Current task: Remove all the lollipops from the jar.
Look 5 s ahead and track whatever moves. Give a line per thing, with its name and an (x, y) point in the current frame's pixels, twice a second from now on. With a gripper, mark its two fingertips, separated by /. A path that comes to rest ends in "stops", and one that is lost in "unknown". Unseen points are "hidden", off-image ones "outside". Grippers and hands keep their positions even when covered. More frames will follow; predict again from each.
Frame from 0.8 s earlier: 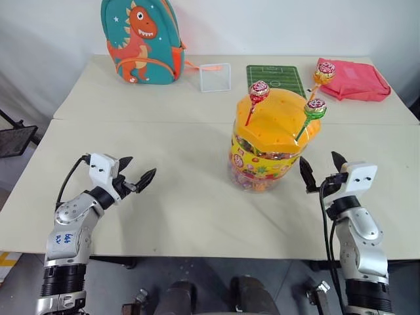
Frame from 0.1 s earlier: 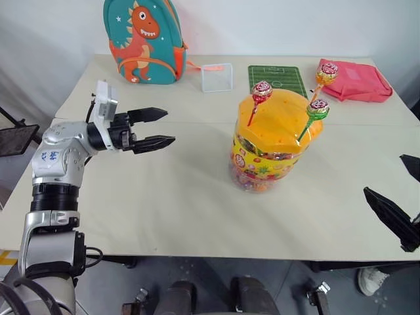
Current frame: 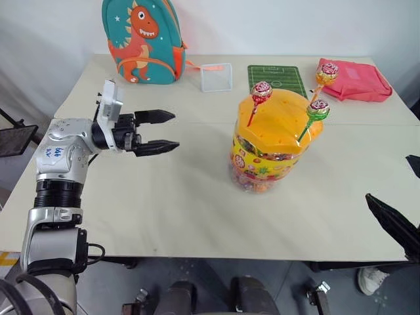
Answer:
red lollipop: (259, 98) (266, 98) (267, 98) (265, 98) (263, 99) (226, 94) (161, 128) (153, 153) (150, 163) stops
green lollipop: (315, 116) (322, 116) (322, 116) (323, 116) (325, 117) (317, 115) (308, 113) (318, 114) (320, 114) (323, 114) (335, 107)
orange lollipop: (325, 78) (332, 79) (332, 79) (332, 80) (332, 80) (323, 78) (313, 76) (324, 78) (327, 79) (329, 79) (331, 81)
left gripper: (175, 116)/(180, 144) (234, 94)/(234, 129) (255, 109)/(255, 121) (262, 113)/(262, 120) (267, 110)/(267, 115) (230, 103)/(230, 107) (161, 129)/(162, 133) (145, 137)/(151, 149) (161, 116)/(170, 145) (181, 103)/(188, 143) (190, 107)/(192, 149)
right gripper: (366, 194)/(406, 157) (357, 199)/(400, 161) (352, 195)/(397, 159) (347, 196)/(390, 161) (347, 198)/(389, 162) (342, 195)/(386, 155) (334, 186)/(376, 145) (320, 176)/(352, 144) (304, 157)/(332, 129) (302, 135)/(320, 120) (312, 118)/(318, 114)

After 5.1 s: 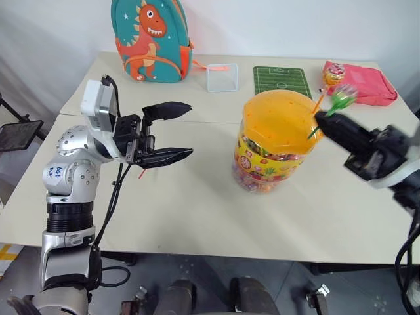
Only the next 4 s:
green lollipop: (338, 105) (415, 167) (386, 202) (377, 208) (377, 208) (377, 208) (377, 208) (375, 205) (375, 205)
orange lollipop: (331, 81) (328, 80) (330, 80) (329, 79) (331, 79) (334, 78) hidden (406, 194) (402, 199)
left gripper: (192, 108)/(194, 150) (203, 146)/(198, 186) (202, 150)/(196, 189) (194, 136)/(192, 174) (189, 119)/(192, 153) (190, 116)/(194, 149) (202, 146)/(201, 183) (206, 154)/(205, 190) (197, 146)/(199, 181)
right gripper: (314, 116)/(319, 112) (407, 175)/(408, 173) (383, 207)/(385, 205) (369, 167)/(387, 159) (332, 125)/(346, 117) (326, 105)/(328, 102) (401, 143)/(402, 141) (406, 200)/(404, 193) (399, 210)/(416, 200)

